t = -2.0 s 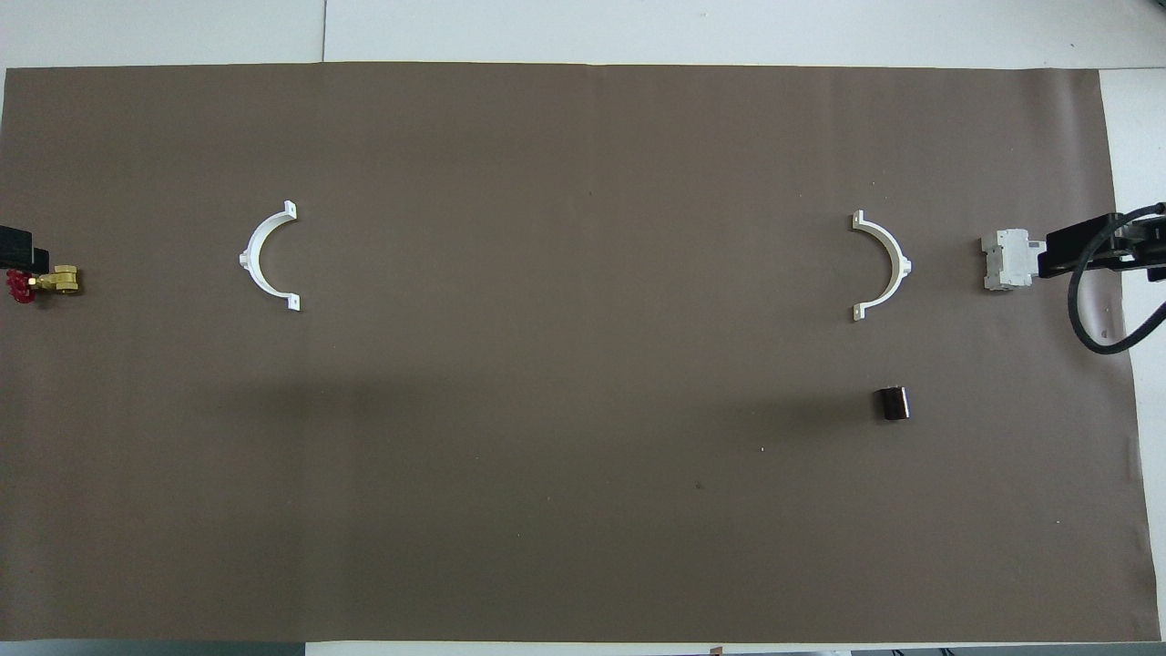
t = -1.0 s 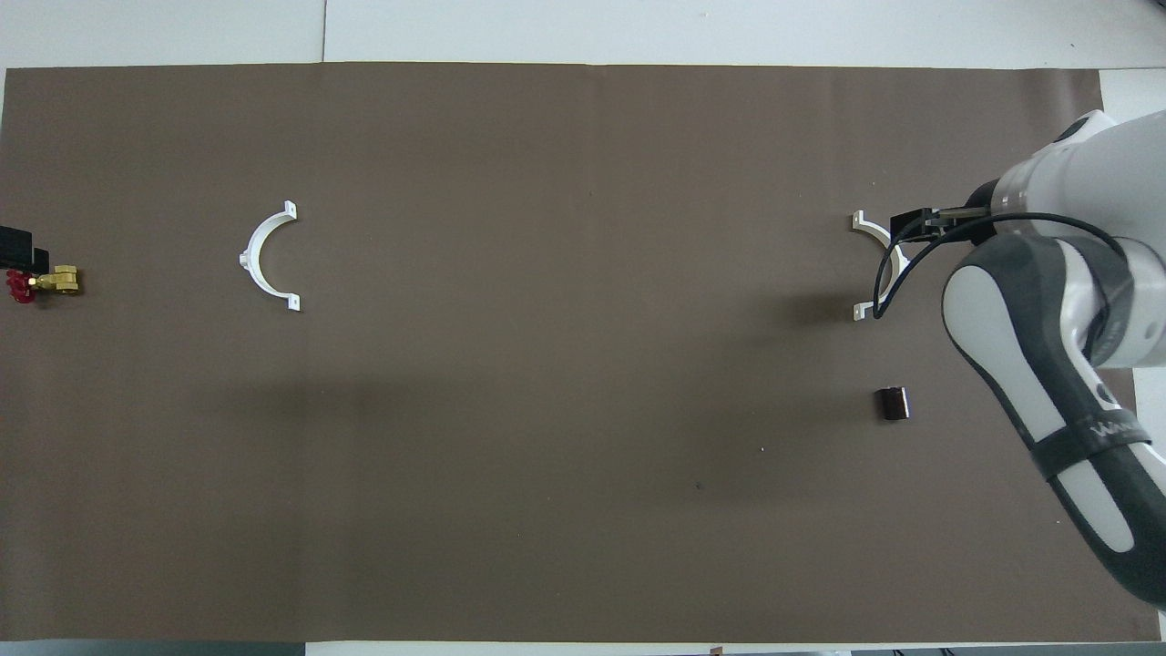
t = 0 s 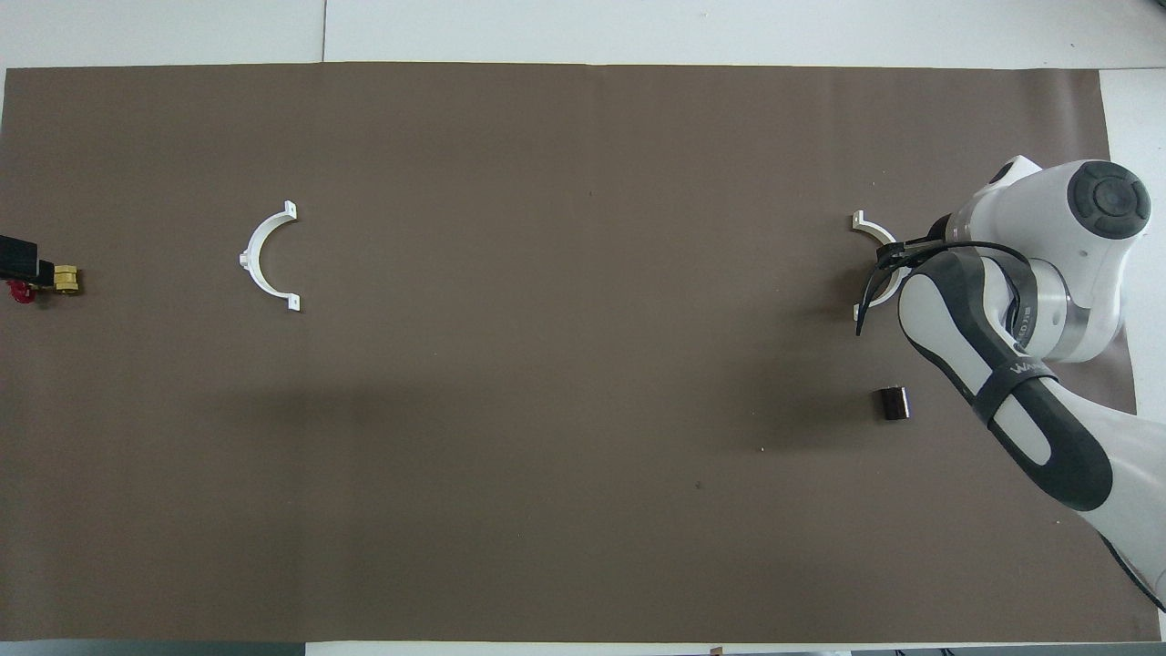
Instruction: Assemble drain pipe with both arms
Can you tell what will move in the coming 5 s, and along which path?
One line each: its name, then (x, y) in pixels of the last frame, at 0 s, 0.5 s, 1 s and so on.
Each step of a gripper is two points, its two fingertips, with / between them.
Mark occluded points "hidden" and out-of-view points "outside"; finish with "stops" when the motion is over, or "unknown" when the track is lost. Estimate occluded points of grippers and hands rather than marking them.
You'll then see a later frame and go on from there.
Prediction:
white half-ring pipe clamp: (270, 257) (270, 257) (270, 257) (270, 257) (270, 257) (270, 254) (268, 248) (263, 238) (311, 211) (416, 217) (480, 233)
white half-ring pipe clamp: (884, 266) (884, 266) (878, 261) (761, 241) (631, 247) (589, 267) (584, 274) stops
robot's left gripper: (40, 273)/outside (120, 261)/(30, 263) (204, 257)/(130, 258) (245, 249)/(177, 252) (269, 249)/(217, 253) (250, 249)/(236, 250) (249, 246)/(235, 247) (243, 237)/(229, 238) (258, 196)/(243, 197) (407, 212)/(392, 212) (468, 229)/(454, 228)
robot's right gripper: (927, 256)/(884, 261) (919, 260)/(885, 264) (904, 263)/(891, 265) (813, 222)/(799, 223) (632, 259)/(618, 258) (614, 268)/(601, 268) (608, 275)/(588, 275) (678, 230)/(609, 232) (910, 216)/(813, 215) (1052, 262)/(944, 251) (1049, 284)/(942, 276)

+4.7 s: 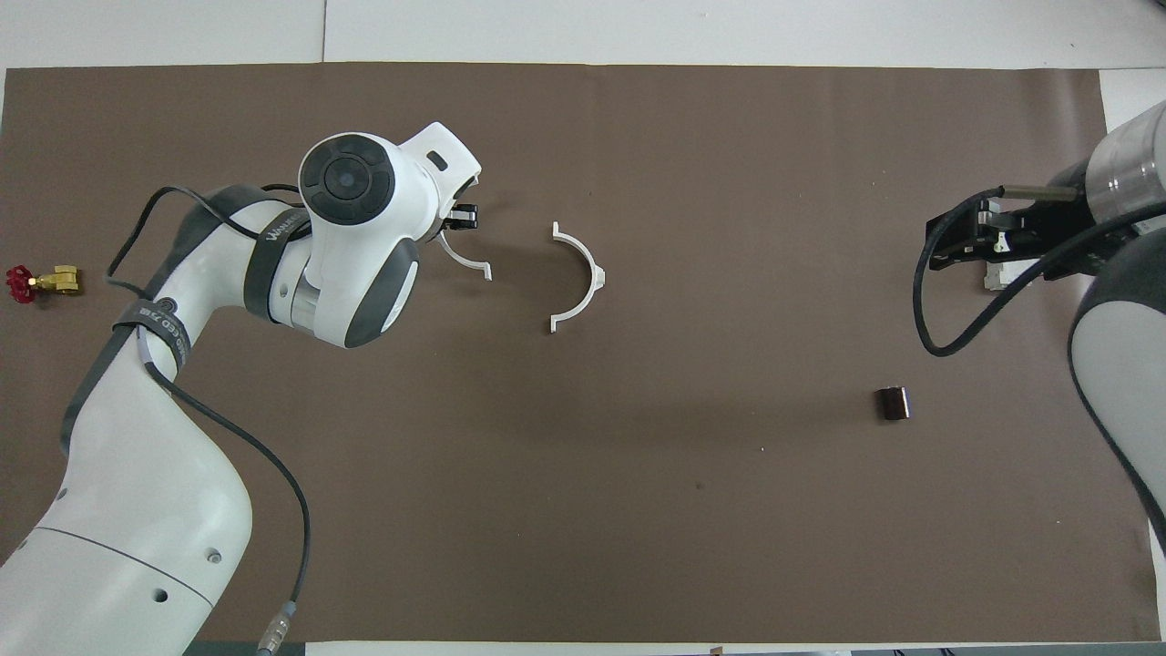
white half-ring pipe clamp: (459, 226) (491, 236) (515, 260) (525, 275) stops
robot's left gripper: (439, 220)/(424, 219) (473, 227)/(459, 226) (501, 253)/(487, 251) (510, 264)/(496, 262) (516, 272)/(503, 270) (523, 270)/(498, 266) (503, 239)/(437, 234) (361, 200)/(289, 207) (248, 201)/(169, 207) (112, 234)/(19, 242) (76, 262)/outside
robot's right gripper: (1045, 267)/(938, 258) (1071, 287)/(962, 278) (1091, 288)/(982, 282) (1111, 285)/(1002, 280) (1138, 286)/(1029, 279) (1162, 288)/(1055, 276) (1158, 290)/(1051, 279) (1151, 293)/(1044, 285) stops

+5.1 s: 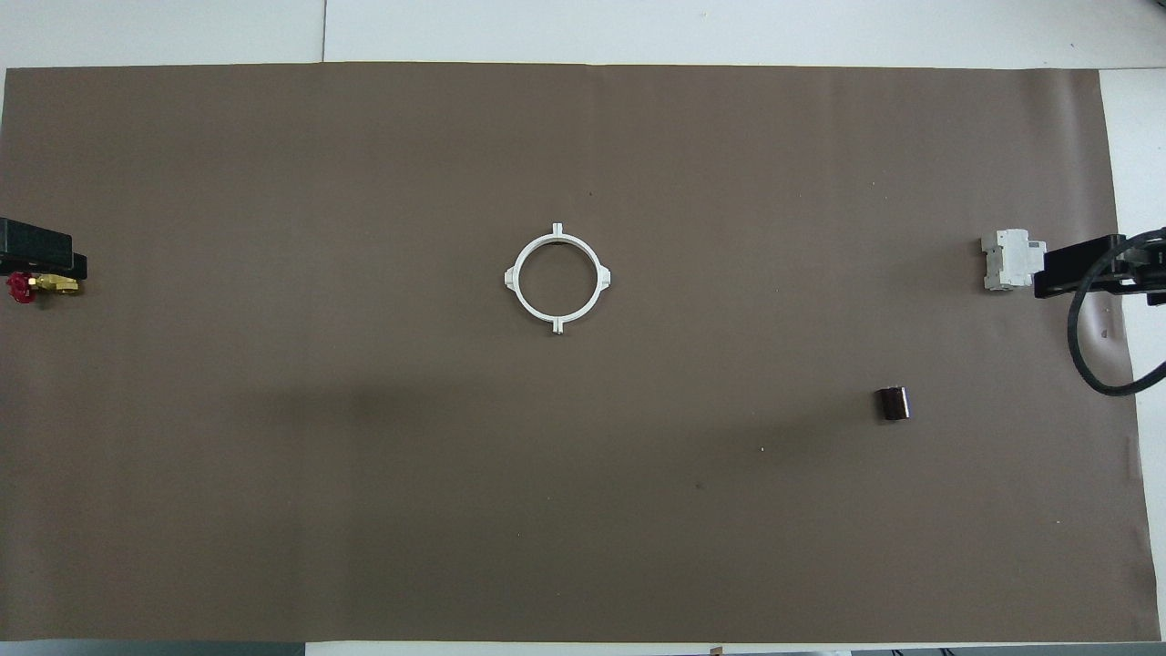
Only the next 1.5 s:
robot's left gripper: (74, 266)/outside (40, 270)/outside (45, 270)/outside (59, 274)/outside

